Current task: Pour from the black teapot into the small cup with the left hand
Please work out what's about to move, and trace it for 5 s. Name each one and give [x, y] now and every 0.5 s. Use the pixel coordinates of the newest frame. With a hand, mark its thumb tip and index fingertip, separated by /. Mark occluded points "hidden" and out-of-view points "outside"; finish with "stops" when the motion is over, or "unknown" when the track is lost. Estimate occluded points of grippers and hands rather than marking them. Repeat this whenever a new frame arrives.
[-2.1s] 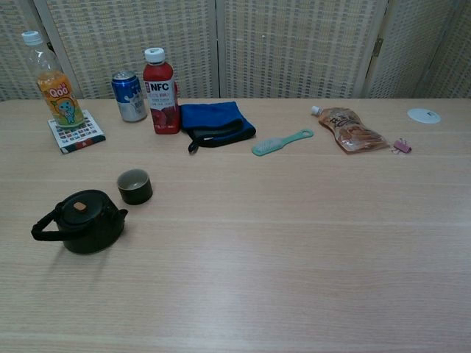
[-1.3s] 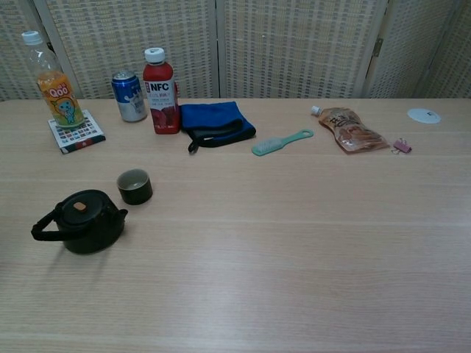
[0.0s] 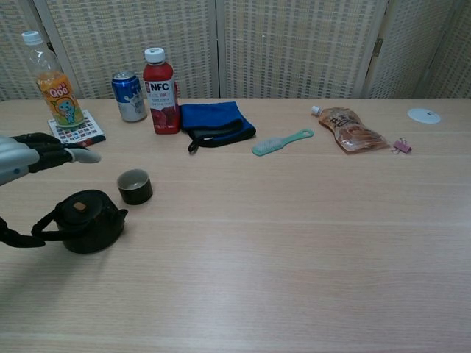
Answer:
black teapot: [87, 222] [90, 217] [95, 205] [96, 201] [96, 201] [96, 201] [96, 201] [96, 201] [96, 201] [95, 203] [93, 206]
left robot hand: [43, 243]/[99, 158] [56, 236]/[106, 156] [44, 214]/[93, 140] [35, 217]/[81, 158] [39, 232]/[77, 185] [46, 237]/[77, 194] [47, 243]/[74, 203] [46, 246]/[70, 208] [48, 255]/[68, 217] [51, 263]/[67, 228] [52, 264]/[46, 235]

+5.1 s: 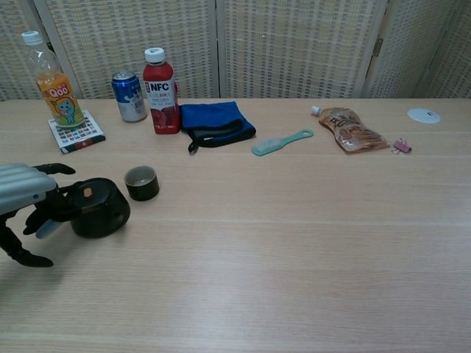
black teapot: [93, 207] [82, 210] [60, 218] [50, 198] [52, 169] [62, 156] [78, 151] [91, 147] [93, 144] [94, 144] [98, 145]
left robot hand: [52, 263]/[39, 236] [77, 235]/[24, 214] [77, 180]/[20, 182] [74, 150]/[15, 151] [74, 132]/[12, 126] [82, 126]/[23, 115] [100, 125]/[45, 113] [116, 126]/[64, 114] [120, 128]/[73, 115] [124, 130]/[80, 117] [128, 134]/[87, 121]

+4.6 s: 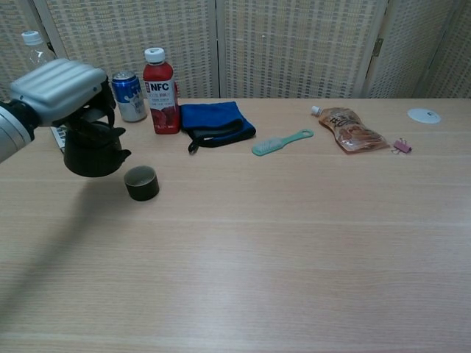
black teapot: [94, 144] [99, 146] [103, 147] [105, 147] [102, 144] [95, 141] [91, 140] [90, 140] [95, 144] [103, 145] [93, 140]
left robot hand: [124, 130]/[81, 118] [130, 135]/[88, 121] [135, 138]/[95, 125] [139, 141]/[99, 127] [136, 139]/[97, 126] [130, 138]/[93, 126] [126, 139]/[89, 127] [125, 140]/[88, 128] [130, 141]/[91, 127] [138, 126]/[90, 114] [120, 94]/[69, 98]

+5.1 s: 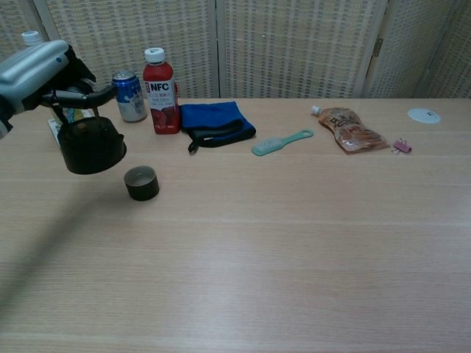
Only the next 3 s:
black teapot: [91, 139] [63, 153] [59, 174] [57, 188] [57, 192] stops
left robot hand: [116, 88]/[63, 94] [81, 84]/[34, 115] [81, 116]/[31, 140] [82, 138]/[31, 158] [82, 146]/[33, 163] [81, 152]/[45, 170] [76, 143]/[69, 154]

